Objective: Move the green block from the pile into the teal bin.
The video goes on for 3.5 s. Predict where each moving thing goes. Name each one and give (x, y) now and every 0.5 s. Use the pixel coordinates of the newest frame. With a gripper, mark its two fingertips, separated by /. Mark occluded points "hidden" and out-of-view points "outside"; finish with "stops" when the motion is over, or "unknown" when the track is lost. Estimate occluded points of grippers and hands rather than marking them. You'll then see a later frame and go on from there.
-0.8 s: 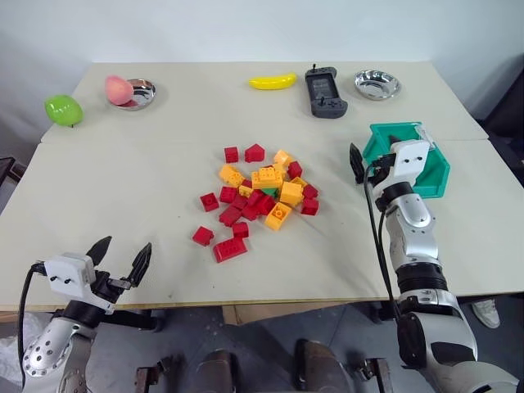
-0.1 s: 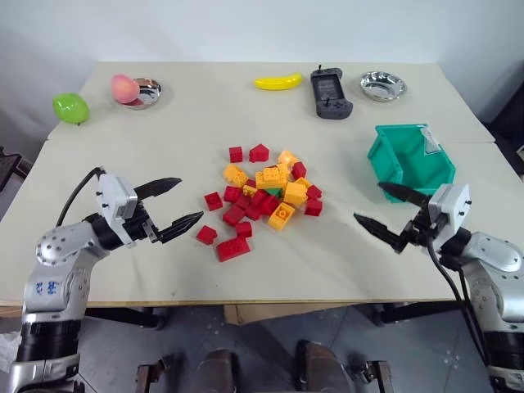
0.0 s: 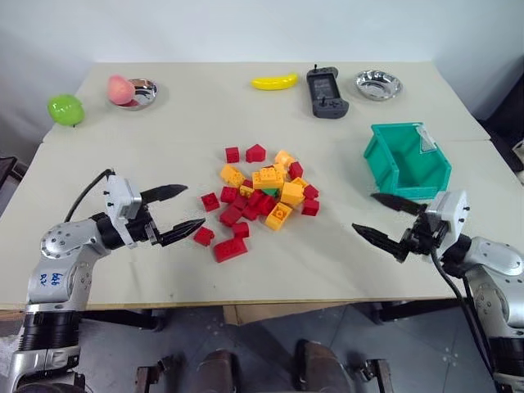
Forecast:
green block: (270, 192) (267, 191) (267, 188) (255, 192) (252, 193) (255, 192) (255, 190) (401, 118)
yellow stepped block: (268, 179) (264, 178) hidden (293, 156) stops
long yellow block: (278, 174) hidden (293, 193) (282, 214) stops
yellow block: (292, 194) hidden (306, 195) (282, 241) stops
yellow hollow block: (278, 216) (275, 216) (275, 216) (260, 235) stops
small yellow block: (246, 192) (244, 191) (260, 167) stops
small yellow block: (284, 159) (282, 158) (282, 148) (279, 153) stops
red block: (310, 207) hidden (316, 217) (323, 229) stops
red block: (295, 170) (293, 169) hidden hidden (314, 174) stops
red block: (248, 185) (246, 184) (255, 162) stops
red block: (256, 197) (255, 196) (250, 193) (241, 194) stops
red block: (266, 205) hidden (262, 205) (258, 211) (255, 212) (258, 212) stops
left gripper: (188, 188)/(206, 219) (187, 190)/(207, 219) (187, 188)/(209, 216) (185, 193)/(207, 219) (179, 200)/(199, 228) (183, 200)/(205, 228) (185, 197)/(206, 226) (241, 175)/(261, 209)
right gripper: (352, 224)/(370, 195) (241, 204)/(260, 190) (283, 156)/(295, 147) (280, 193)/(292, 188) (335, 213)/(351, 192) (240, 201)/(259, 179) (240, 195)/(255, 177) (377, 117)/(403, 106)

